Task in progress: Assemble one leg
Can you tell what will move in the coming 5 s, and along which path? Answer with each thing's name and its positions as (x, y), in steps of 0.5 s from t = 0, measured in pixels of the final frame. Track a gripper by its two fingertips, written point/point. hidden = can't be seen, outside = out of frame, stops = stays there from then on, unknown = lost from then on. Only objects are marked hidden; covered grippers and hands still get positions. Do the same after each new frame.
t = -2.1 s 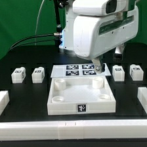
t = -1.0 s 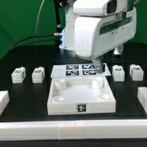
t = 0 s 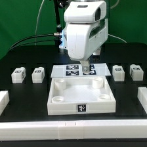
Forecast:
white square tabletop: (81, 96) (81, 96) (81, 96) (81, 96) (81, 96) (81, 96) (79, 93) (79, 94) (82, 95) (91, 99) (102, 103)
gripper: (88, 71)/(95, 63) (88, 71)/(87, 64) (88, 71)/(87, 64) (85, 73)/(84, 65) (86, 82)/(85, 72) (86, 85)/(85, 75) (85, 81)/(85, 78) (85, 80)/(85, 79) (86, 80)/(86, 79) (96, 85)/(96, 84) (105, 87)/(105, 86)

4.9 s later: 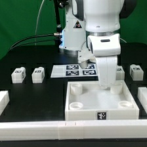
white square tabletop: (101, 102) (108, 105) (114, 106) stops
gripper: (104, 87)/(104, 86) (110, 90)/(109, 89) (115, 91)/(115, 90) (115, 94)/(113, 87) (117, 96)/(113, 85) (117, 87)/(115, 77) (111, 77)/(112, 69) (103, 77)/(114, 70) (108, 74)/(126, 69) (129, 69)/outside (133, 69)/outside

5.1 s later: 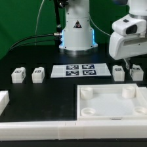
white table leg with tags: (137, 73) (137, 73) (137, 73) (137, 73) (137, 73) (137, 73) (137, 73) (136, 72) (135, 60) (135, 52) (133, 52)
gripper: (132, 68)/outside (129, 65)/outside (129, 67)/outside (129, 72)/outside (129, 74)/outside (126, 74)/(144, 71) (131, 73)/(140, 72) (132, 73)/(140, 72) (131, 61)/(139, 59) (128, 49)/(136, 48) (129, 54)/(138, 52)

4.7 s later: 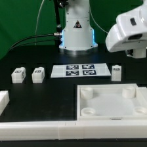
white table leg with tags: (136, 51) (131, 53) (119, 53) (116, 53) (119, 59) (119, 64) (122, 66) (139, 71) (141, 73) (144, 79) (146, 85)
gripper: (130, 53)/(139, 51) (126, 56)/(135, 55) (110, 56)/(120, 54) (109, 56)/(119, 54) (112, 62)/(123, 61) (112, 66)/(123, 65) (116, 67)/(127, 66) (133, 73)/(144, 71) (135, 75)/(146, 72) (137, 81)/outside (146, 87)/outside

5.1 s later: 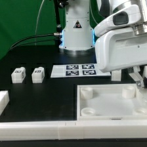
white table leg with tags: (146, 86) (146, 89) (144, 92) (144, 94) (143, 95) (142, 97) stops
gripper: (145, 88)/outside (142, 90)/outside (140, 93)/outside (139, 96)/outside (137, 99)/outside (137, 99)/outside (131, 100)/outside (131, 98)/outside (135, 96)/outside (141, 92)/outside (140, 94)/outside

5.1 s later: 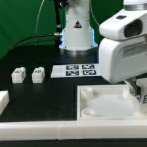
white table leg with tags: (143, 98) (143, 98) (142, 98) (141, 98) (140, 98) (140, 97) (141, 98) (142, 99) stops
gripper: (139, 94)/outside (128, 96)/outside (138, 93)/outside (137, 93)/outside (133, 92)/outside (134, 90)/(146, 93) (138, 89)/(145, 94) (136, 86)/outside (133, 87)/outside (131, 91)/outside (132, 94)/outside

